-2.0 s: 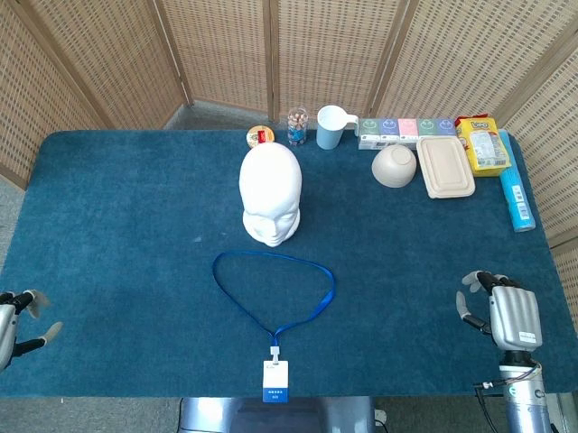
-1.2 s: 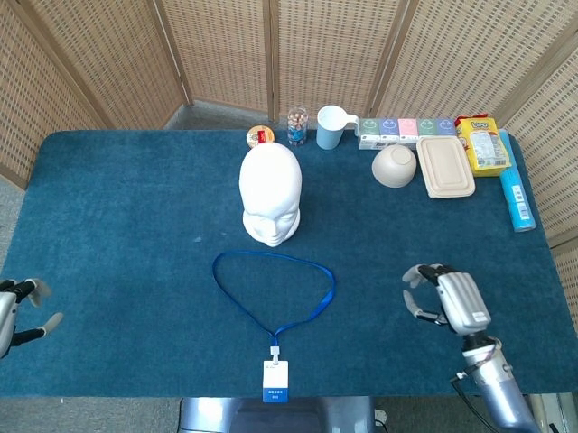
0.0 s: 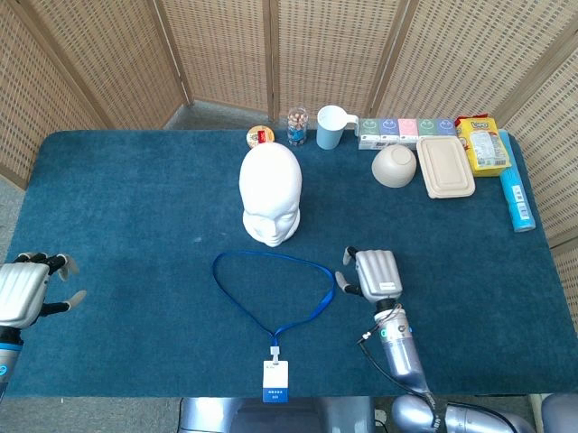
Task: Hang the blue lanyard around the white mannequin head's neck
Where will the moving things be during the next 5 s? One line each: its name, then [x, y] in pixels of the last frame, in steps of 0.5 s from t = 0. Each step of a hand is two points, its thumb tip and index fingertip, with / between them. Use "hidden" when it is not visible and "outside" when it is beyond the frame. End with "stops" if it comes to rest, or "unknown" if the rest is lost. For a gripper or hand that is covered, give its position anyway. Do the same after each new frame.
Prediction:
left robot hand: [85, 291]/[78, 272] [89, 292]/[81, 272] [91, 295]/[85, 276] [90, 296]/[83, 277] [90, 297]/[83, 277] [90, 297]/[84, 276] [90, 298]/[85, 275] [90, 298]/[86, 274] [90, 298]/[86, 274] [94, 296]/[90, 271] [106, 293]/[102, 268]
right robot hand: [337, 272]/[345, 263] [329, 279]/[337, 271] [327, 280]/[336, 272] [325, 279]/[335, 272] [326, 278]/[335, 272] [325, 277]/[334, 274] stops

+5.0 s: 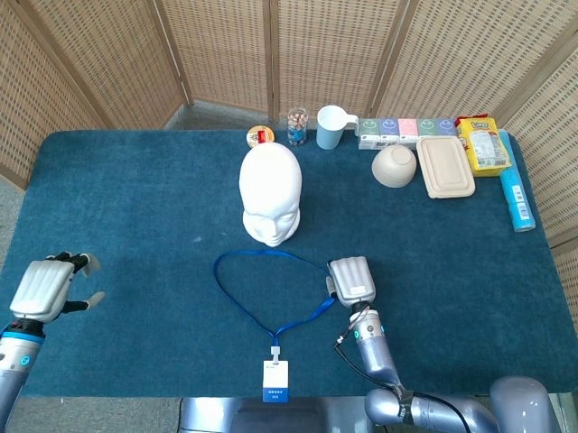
left robot hand: [104, 293]/[99, 268] [145, 285]/[142, 263] [186, 270]/[182, 252] [206, 264]/[202, 254] [216, 264]/[214, 255] [222, 261]/[219, 253] [226, 261]/[222, 253] [228, 260]/[223, 253] [227, 259]/[221, 255] [225, 259]/[219, 257] [222, 256]/[216, 255]

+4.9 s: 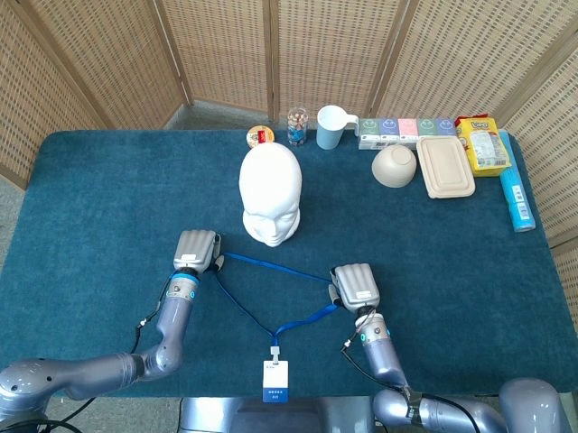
blue lanyard with badge: [277, 326] [276, 324] [274, 322] [273, 310] [276, 275] [274, 248] [274, 207] [275, 198] stops
left robot hand: [222, 256]/[216, 255] [224, 253]/[217, 253] [223, 250]/[216, 249] [224, 242]/[215, 243] [221, 225]/[210, 227] [217, 201]/[205, 204] [213, 172]/[201, 176] [205, 154]/[194, 158] [201, 148]/[191, 152] [206, 149]/[197, 152] [212, 150]/[203, 153]
right robot hand: [331, 285]/[333, 281] [329, 284]/[332, 281] [321, 280]/[326, 278] [318, 267]/[324, 267] [327, 246]/[333, 247] [330, 217]/[335, 218] [332, 183]/[337, 184] [338, 164]/[344, 165] [345, 157]/[350, 158] [343, 152]/[348, 153] [340, 148]/[345, 150]

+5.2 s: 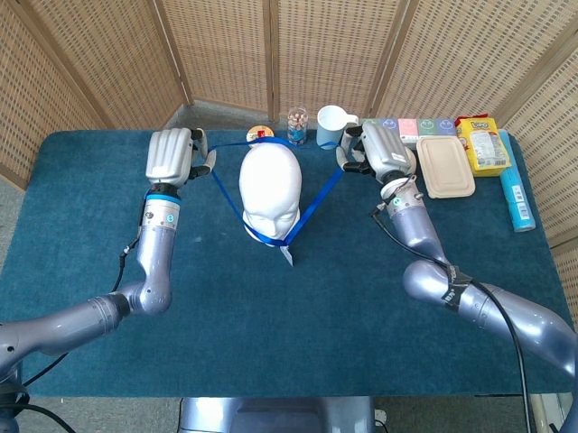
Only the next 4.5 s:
blue lanyard with badge: [277, 197] [277, 199] [279, 203] [297, 196] [294, 217] stops
left robot hand: [214, 151]/[205, 154] [214, 160]/[206, 148] [216, 167]/[203, 139] [224, 156]/[202, 126] [220, 152]/[196, 120] [203, 164]/[180, 133] [163, 210]/[144, 175] [121, 257]/[105, 221] [85, 308]/[68, 267] [78, 328]/[61, 290]
right robot hand: [339, 147]/[344, 149] [340, 148]/[345, 150] [342, 149]/[349, 151] [347, 143]/[352, 138] [347, 154]/[349, 132] [359, 157]/[362, 135] [392, 186]/[396, 165] [427, 225]/[432, 205] [456, 277]/[461, 259] [463, 302]/[469, 285]

